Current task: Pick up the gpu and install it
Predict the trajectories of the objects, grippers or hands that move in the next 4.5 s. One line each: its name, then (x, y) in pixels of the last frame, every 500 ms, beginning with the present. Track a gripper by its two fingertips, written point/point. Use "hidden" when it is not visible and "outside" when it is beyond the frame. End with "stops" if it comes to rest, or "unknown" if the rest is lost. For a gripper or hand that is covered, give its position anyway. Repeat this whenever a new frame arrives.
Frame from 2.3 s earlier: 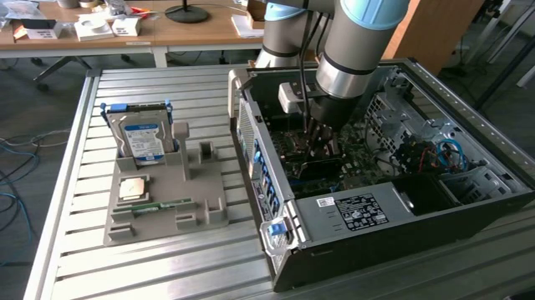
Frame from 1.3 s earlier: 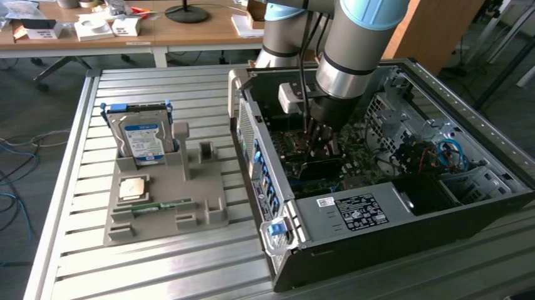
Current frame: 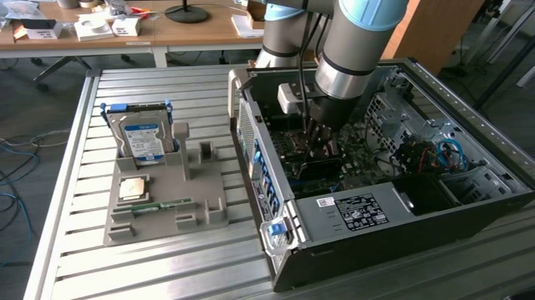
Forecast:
gripper: (305, 159)/(305, 159) (305, 159)/(305, 159) (305, 159)/(305, 159) (305, 159)/(305, 159) (306, 157)/(306, 157) (307, 155)/(307, 155) (307, 153)/(307, 153) (308, 151)/(308, 151) (309, 148)/(309, 149) (309, 147)/(309, 147)

